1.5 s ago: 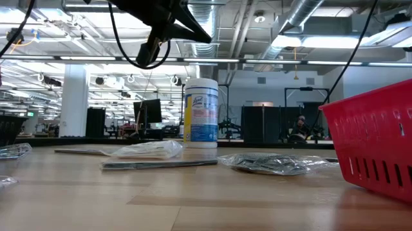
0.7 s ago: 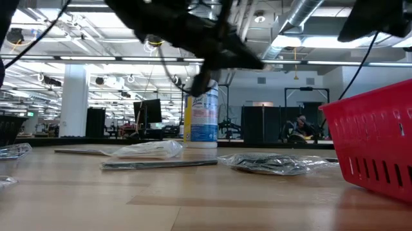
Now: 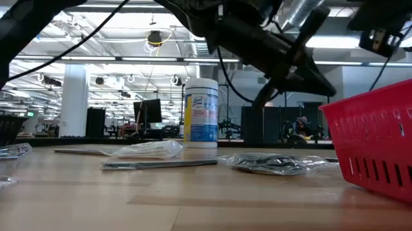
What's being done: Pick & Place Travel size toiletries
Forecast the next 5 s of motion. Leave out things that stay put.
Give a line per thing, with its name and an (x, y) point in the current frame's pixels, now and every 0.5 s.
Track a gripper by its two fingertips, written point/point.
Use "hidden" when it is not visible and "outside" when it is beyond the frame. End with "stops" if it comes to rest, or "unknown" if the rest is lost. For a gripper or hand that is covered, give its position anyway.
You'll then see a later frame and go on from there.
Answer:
black comb in clear wrapper: (360, 161) (360, 161) (360, 161) (360, 161) (349, 160) (300, 157) (272, 156) (245, 156) (234, 155) stops
robot's left gripper: (335, 91)/(335, 91) (332, 133)/(332, 133) (325, 139)/(325, 139) (324, 146)/(324, 146) (316, 168)/(316, 168) (260, 162)/(260, 162) (227, 160)/(227, 160) (196, 143)/(196, 143) (179, 115)/(179, 115) (187, 156)/(187, 156) (195, 153)/(195, 153)
robot's right gripper: (350, 37)/(350, 37) (368, 60)/(368, 60) (363, 66)/(363, 66) (357, 70)/(357, 70) (358, 71)/(358, 71) (360, 71)/(360, 71) (353, 65)/(353, 65) (304, 73)/(304, 73) (260, 83)/(260, 83) (264, 117)/(264, 117) (261, 123)/(261, 123)

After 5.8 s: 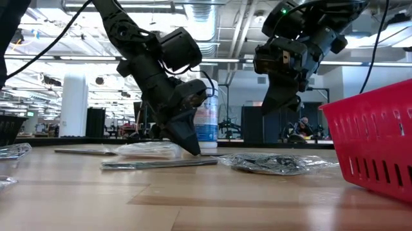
black comb in clear wrapper: (234, 155) (235, 155) (235, 155) (236, 155) (236, 155) (236, 155) (236, 155) (238, 155) (242, 155) stops
robot's left gripper: (197, 154)/(197, 154) (196, 153)/(196, 153) (208, 142)/(208, 142) (208, 142)/(208, 142) (202, 151)/(202, 151) (198, 154)/(198, 154) (213, 136)/(213, 136) (208, 152)/(208, 152) (210, 153)/(210, 153) (219, 147)/(219, 147) (240, 137)/(240, 137)
robot's right gripper: (259, 122)/(259, 122) (259, 122)/(259, 122) (233, 87)/(233, 87) (251, 119)/(251, 119) (256, 126)/(258, 136) (257, 125)/(260, 139) (257, 127)/(263, 143) (259, 130)/(265, 145) (259, 130)/(266, 145) (258, 132)/(266, 144) (262, 136)/(270, 147)

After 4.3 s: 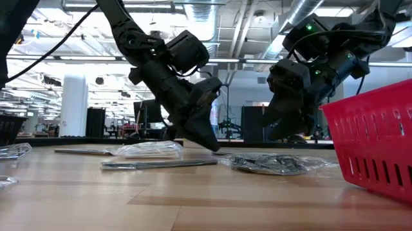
robot's left gripper: (217, 149)/(217, 149) (230, 137)/(230, 137) (252, 148)/(252, 148) (250, 155)/(250, 155) (259, 132)/(259, 132) (211, 150)/(211, 150) (215, 147)/(215, 147) (217, 145)/(217, 145) (215, 152)/(215, 152) (221, 144)/(221, 144) (219, 146)/(219, 146)
robot's right gripper: (258, 132)/(266, 146) (262, 136)/(270, 147) (263, 136)/(271, 148) (265, 139)/(274, 150) (265, 139)/(274, 151) (259, 137)/(267, 143) (252, 138)/(260, 143) (246, 150)/(255, 153) (247, 152)/(256, 154) (250, 155)/(260, 159) (250, 155)/(260, 159)

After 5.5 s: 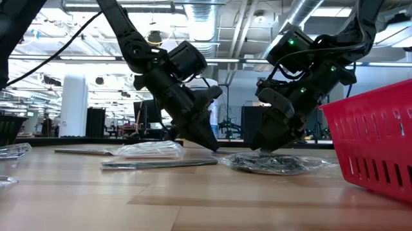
black comb in clear wrapper: (243, 153) (245, 151) (246, 148) (248, 146) (264, 115) (285, 64) (323, 39) (362, 14) (379, 38) (383, 76) (381, 88)
robot's left gripper: (216, 149)/(216, 149) (214, 160)/(214, 160) (215, 160)/(215, 160) (221, 128)/(221, 128) (220, 81)/(220, 81) (223, 76)/(223, 76) (223, 58)/(223, 58) (218, 55)/(218, 55) (212, 26)/(212, 26) outside outside
robot's right gripper: (250, 154)/(259, 159) (250, 154)/(259, 160) (255, 159)/(259, 161) (262, 161)/(262, 161) (273, 125)/(273, 125) (297, 74)/(297, 74) (384, 36)/(384, 36) outside outside outside outside

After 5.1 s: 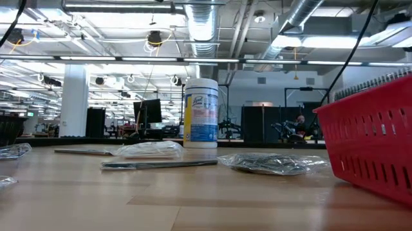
robot's left gripper: outside outside outside outside outside (184, 45)/(184, 45) (187, 51)/(187, 51) (196, 64)/(196, 64) (194, 79)/(194, 79) (135, 122)/(135, 122) (117, 130)/(117, 130)
robot's right gripper: outside outside outside outside outside (265, 3)/(265, 3) (266, 27)/(266, 27) (262, 48)/(262, 48) (261, 66)/(261, 66) (254, 78)/(254, 78) (243, 73)/(243, 73)

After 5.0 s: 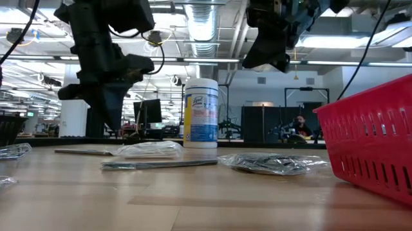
white vanity kit packet: (147, 150) (147, 150) (149, 151) (154, 151) (172, 150) (183, 150) stops
robot's left gripper: (117, 130)/(117, 130) (135, 140)/(135, 140) (111, 148)/(111, 148) (139, 142)/(139, 142) (185, 150)/(185, 150) (186, 114)/(186, 114) (160, 116)/(160, 116) (172, 140)/(172, 140) (170, 136)/(168, 142) (151, 153)/(147, 163) (160, 153)/(157, 162)
robot's right gripper: (243, 73)/(243, 73) (244, 69)/(244, 69) (249, 65)/(249, 65) (249, 65)/(249, 65) (252, 67)/(252, 67) (253, 68)/(253, 68) stops

